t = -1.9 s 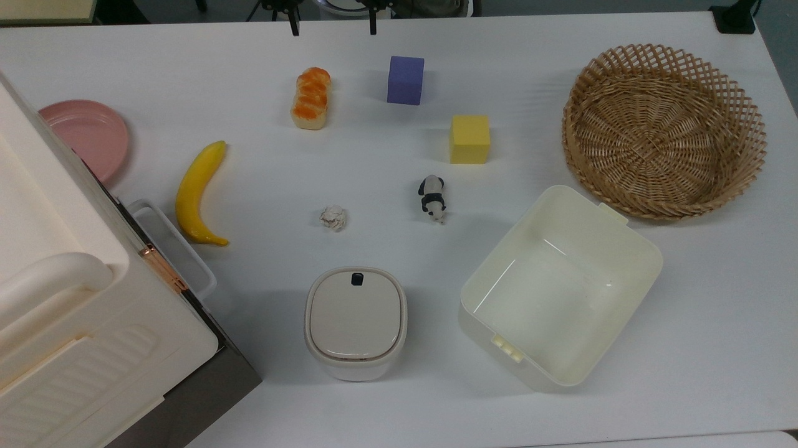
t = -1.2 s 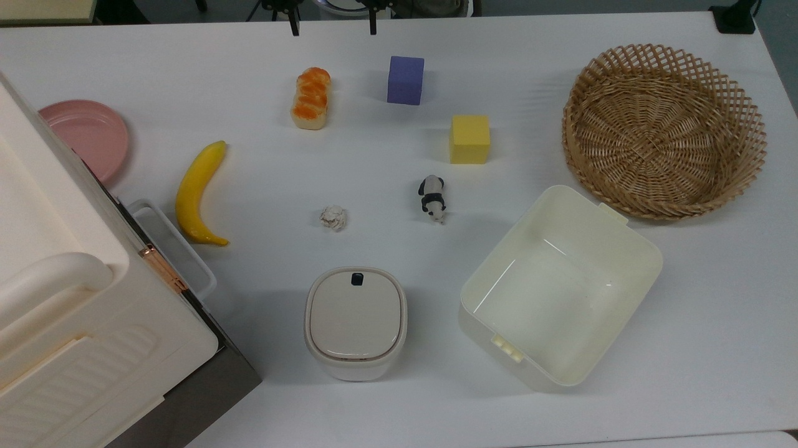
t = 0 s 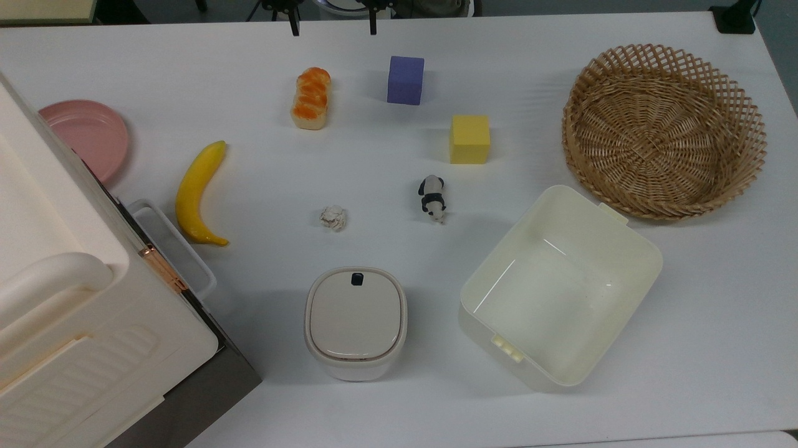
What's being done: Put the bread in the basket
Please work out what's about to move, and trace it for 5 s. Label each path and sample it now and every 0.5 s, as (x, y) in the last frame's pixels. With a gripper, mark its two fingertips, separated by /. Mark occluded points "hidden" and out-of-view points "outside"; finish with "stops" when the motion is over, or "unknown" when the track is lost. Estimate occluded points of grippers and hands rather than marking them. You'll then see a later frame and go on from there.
black two-finger gripper: (295, 35)/(373, 34) (295, 39)/(371, 38) (290, 44)/(367, 45) (285, 45)/(362, 46) (280, 45)/(357, 46) (275, 42)/(352, 45) (267, 26)/(345, 30) outside outside outside outside

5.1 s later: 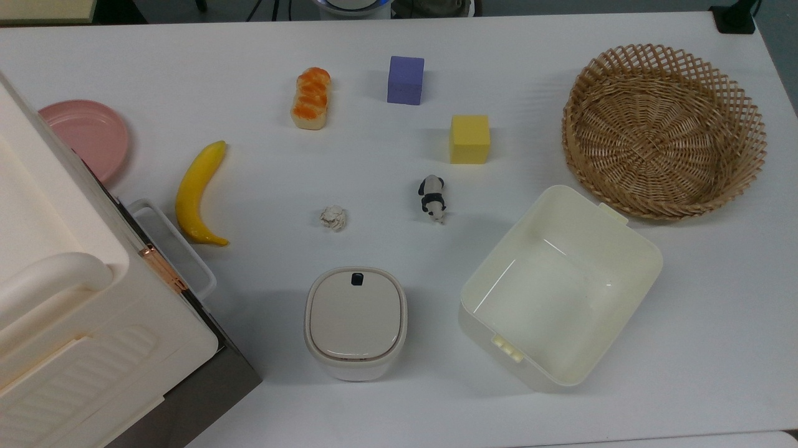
black two-finger gripper: outside outside (255, 30)/(318, 27) (267, 62)/(327, 60) (272, 80)/(330, 77) (277, 92)/(333, 90) (286, 106)/(340, 105) (292, 114)/(338, 112) (295, 115)/(331, 114) (295, 113)/(329, 113) (293, 102)/(328, 102)

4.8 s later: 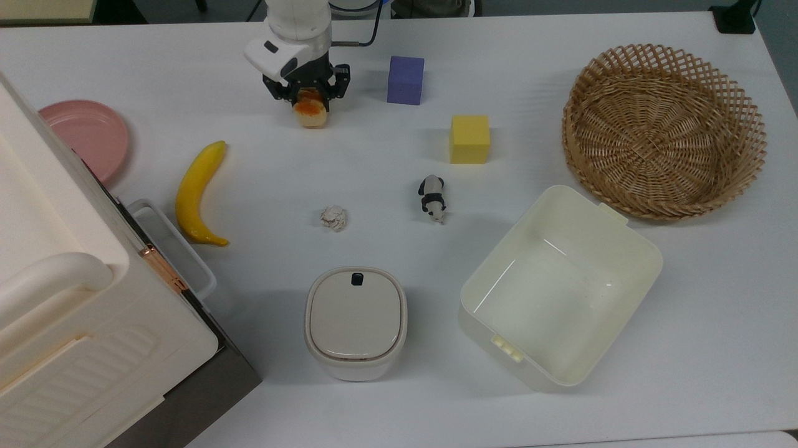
golden bread roll: (311, 97) (308, 74) (299, 28) (295, 7) (289, 1) (354, 9) (465, 24) hidden hidden hidden (649, 31)
black two-finger gripper: (294, 111)/(328, 111) (291, 87)/(328, 87) (278, 40)/(321, 40) (273, 17)/(318, 16) (268, 4)/(313, 3) (331, 17)/(376, 17) (442, 39)/(483, 26) outside outside outside (643, 53)/(656, 30)

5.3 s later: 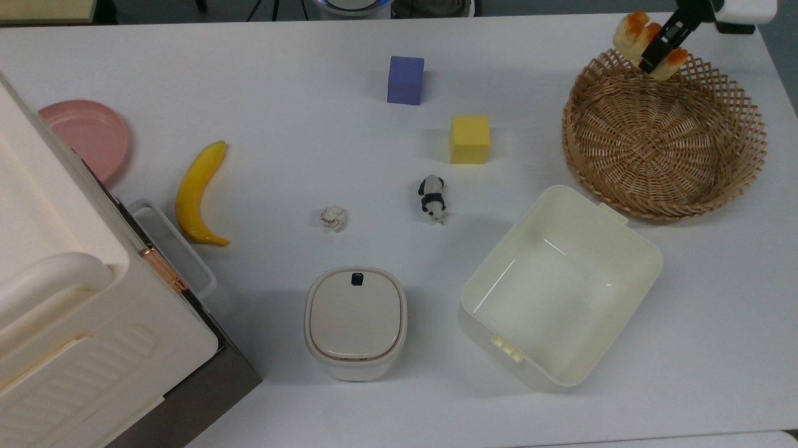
golden bread roll: (650, 46) (637, 71) (643, 97) (636, 126) stops
black two-finger gripper: (643, 70)/(657, 46) (630, 93)/(644, 71) (634, 118)/(648, 96) (626, 128)/(647, 99) (633, 118)/(652, 91) (656, 68)/(665, 42) outside outside outside outside outside

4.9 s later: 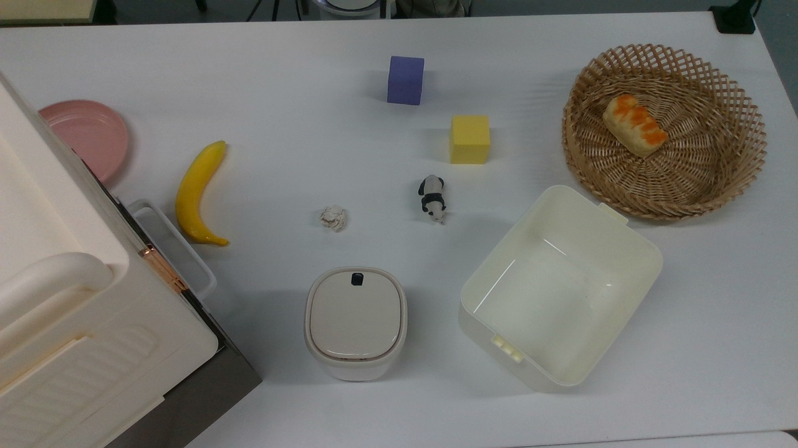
black two-finger gripper: outside (283, 45)/(358, 49) (281, 46)/(356, 48) (278, 46)/(353, 45) (271, 44)/(345, 43) (260, 43)/(336, 42) stops

